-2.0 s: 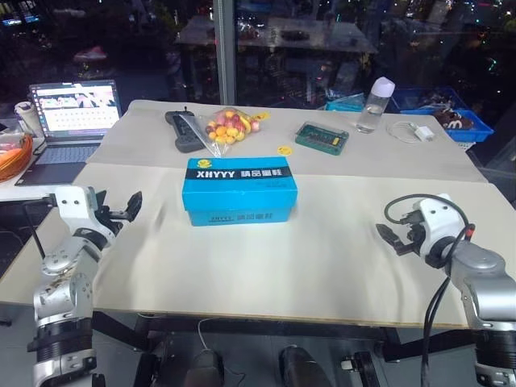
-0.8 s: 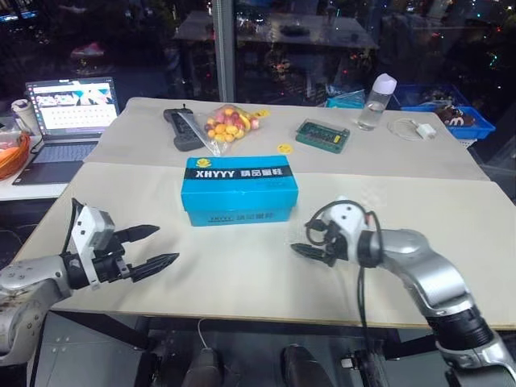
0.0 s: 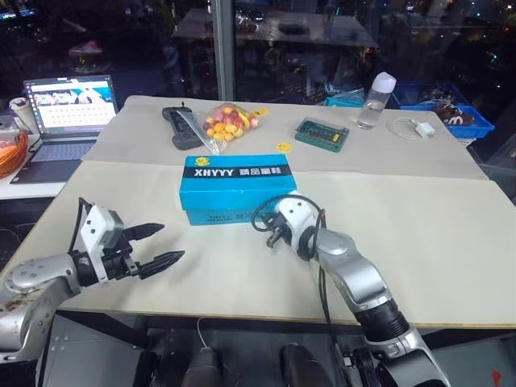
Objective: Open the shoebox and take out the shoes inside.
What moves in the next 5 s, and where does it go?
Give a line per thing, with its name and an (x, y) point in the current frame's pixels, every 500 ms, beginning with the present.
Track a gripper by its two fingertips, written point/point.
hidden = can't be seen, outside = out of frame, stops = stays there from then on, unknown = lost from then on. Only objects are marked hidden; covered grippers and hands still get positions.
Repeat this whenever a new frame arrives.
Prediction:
blue shoebox: (238, 189) (244, 183) (243, 182) (243, 182) (242, 181) (243, 179) (239, 174) (239, 176) (238, 175) (241, 173) (236, 159)
left gripper: (165, 226)/(185, 252) (167, 222)/(187, 248) (167, 223)/(187, 249) (168, 224)/(188, 250) (168, 223)/(189, 250) (170, 223)/(190, 249) (171, 223)/(192, 249) (173, 225)/(194, 250) (175, 225)/(196, 250) stops
right gripper: (262, 219)/(265, 216) (265, 201)/(268, 198) (256, 202)/(259, 199) (247, 203)/(250, 200) (242, 212)/(245, 208) (251, 201)/(254, 199) (253, 182)/(256, 179) (246, 130)/(249, 127) (246, 146)/(249, 143) (239, 184)/(242, 182) (228, 138)/(231, 135)

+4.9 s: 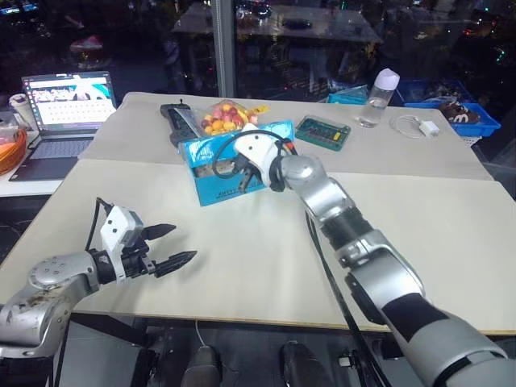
blue shoebox: (238, 163) (227, 143) (227, 152) (227, 152) (226, 153) (222, 154) (221, 154) (223, 155) (224, 158) (236, 168) (247, 190)
cream dotted child's shoe: (230, 166) (230, 165) (229, 164) (229, 164) (227, 165) (223, 167) (223, 167) (224, 168) (225, 168) (237, 168) (251, 193)
cream dotted child's shoe: hidden (235, 151) (233, 151) (233, 151) (231, 152) (227, 154) (227, 154) (228, 154) (229, 155) (241, 159) (252, 180)
left gripper: (177, 227)/(198, 252) (181, 227)/(202, 252) (182, 230)/(203, 255) (185, 235)/(206, 260) (185, 240)/(207, 265) (187, 238)/(209, 262) (188, 238)/(210, 263) (187, 241)/(209, 265) (187, 239)/(210, 263) (192, 237)/(214, 261) (196, 235)/(217, 259)
right gripper: (231, 161)/(234, 159) (218, 45)/(221, 42) (219, 123)/(223, 120) (218, 149)/(222, 146) (217, 170)/(220, 167) (221, 170)/(226, 159) (217, 188)/(220, 170) (220, 193)/(221, 179) (224, 191)/(226, 184) (235, 180)/(237, 175) (252, 200)/(255, 196)

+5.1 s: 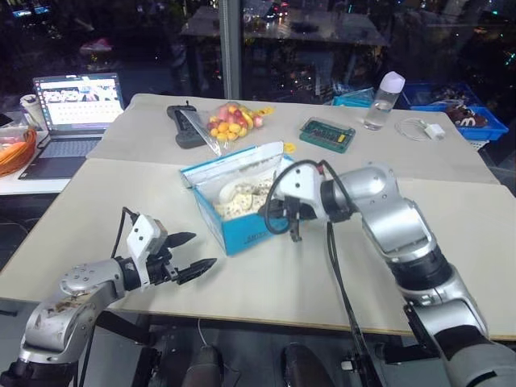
blue shoebox: (249, 198) (260, 202) (266, 203) (266, 203) (263, 203) (263, 203) (264, 201) (270, 200) (274, 199) (267, 199) (265, 199)
cream dotted child's shoe: (254, 206) (266, 210) (268, 217) (268, 217) (267, 218) (267, 217) (264, 206) (271, 157) (346, 108) (388, 194) (387, 200)
cream dotted child's shoe: (254, 190) (266, 193) (270, 195) (270, 195) (268, 195) (268, 196) (270, 195) (275, 196) (279, 195) (272, 194) (270, 194)
left gripper: (197, 235)/(218, 259) (181, 230)/(202, 256) (185, 230)/(206, 255) (190, 230)/(210, 255) (193, 229)/(213, 254) (193, 228)/(214, 254) (193, 228)/(214, 253) (193, 229)/(214, 253) (198, 228)/(218, 254) (206, 216)/(225, 248) (194, 209)/(215, 243)
right gripper: (257, 213)/(260, 209) (277, 218)/(283, 210) (270, 237)/(265, 223) (266, 228)/(265, 204) (263, 224)/(264, 195) (263, 221)/(266, 203) (260, 204)/(264, 198) (270, 156)/(276, 151) (347, 112)/(351, 108) (374, 199)/(377, 195) (370, 203)/(383, 190)

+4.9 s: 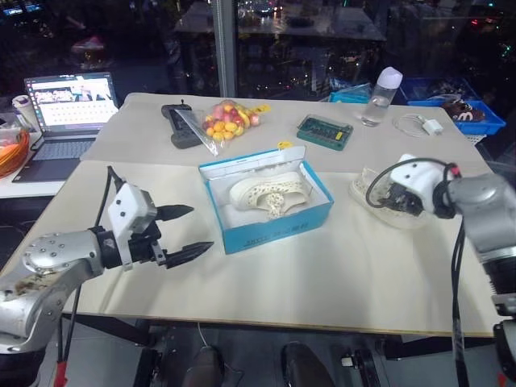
blue shoebox: (265, 199) (265, 200) (264, 201) (264, 202) (258, 206) (258, 208) (258, 208) (256, 207) (256, 207) (256, 207) (261, 208)
cream dotted child's shoe: (387, 200) (388, 200) (389, 200) (390, 200) (390, 200) (392, 201) (392, 202) (389, 199) (391, 197) (394, 195) (399, 197)
cream dotted child's shoe: (270, 193) (269, 195) (268, 197) (268, 198) (257, 182) (263, 154) (341, 129) (366, 203) (373, 219) (381, 214) (385, 217)
left gripper: (194, 209)/(214, 243) (195, 210)/(216, 243) (196, 211)/(217, 244) (197, 210)/(218, 244) (199, 211)/(219, 246) (200, 211)/(220, 246) (202, 212)/(221, 247) (209, 207)/(229, 243) (214, 205)/(233, 242) (217, 205)/(236, 242) (163, 200)/(191, 219)
right gripper: (377, 202)/(390, 189) (344, 206)/(355, 194) (311, 210)/(320, 198) (285, 212)/(291, 202) (276, 174)/(280, 169) (288, 144)/(292, 139) (372, 133)/(376, 128) (389, 206)/(392, 202) (390, 220)/(393, 216) (392, 214)/(396, 210) (396, 202)/(402, 193)

